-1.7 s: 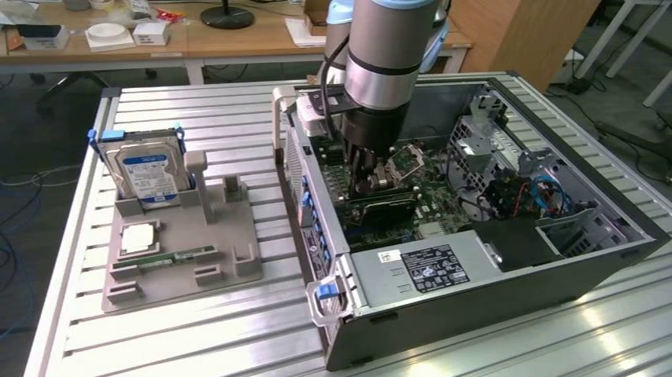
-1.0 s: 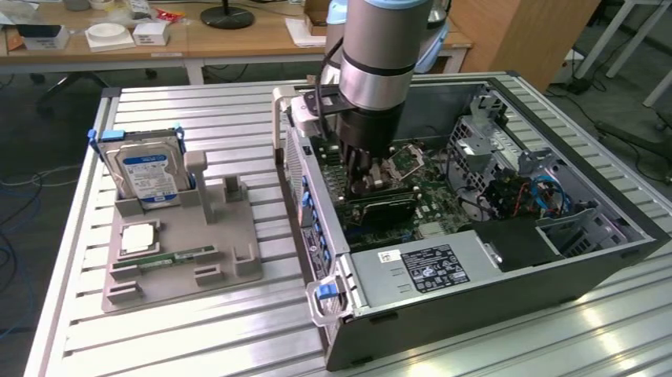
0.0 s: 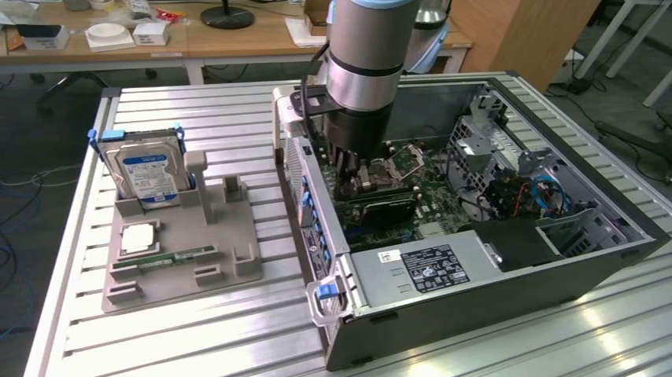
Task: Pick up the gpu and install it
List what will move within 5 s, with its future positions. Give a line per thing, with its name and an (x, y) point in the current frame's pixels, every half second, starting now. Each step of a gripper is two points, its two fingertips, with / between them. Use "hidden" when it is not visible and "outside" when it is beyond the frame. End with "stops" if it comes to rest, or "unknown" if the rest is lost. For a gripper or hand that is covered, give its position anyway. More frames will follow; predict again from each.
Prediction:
gripper: (342, 198)/(342, 198) (337, 199)/(337, 199) (335, 199)/(335, 199) stops

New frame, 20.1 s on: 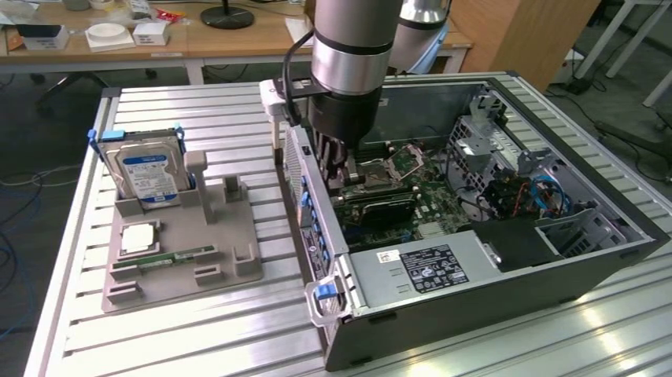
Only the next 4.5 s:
gripper: (329, 195)/(329, 195) (329, 194)/(329, 194) (329, 194)/(329, 194) (329, 195)/(329, 195) (329, 196)/(329, 196) (329, 196)/(329, 196) (329, 198)/(329, 198) (332, 198)/(332, 198) (338, 197)/(338, 197) (348, 196)/(348, 196)

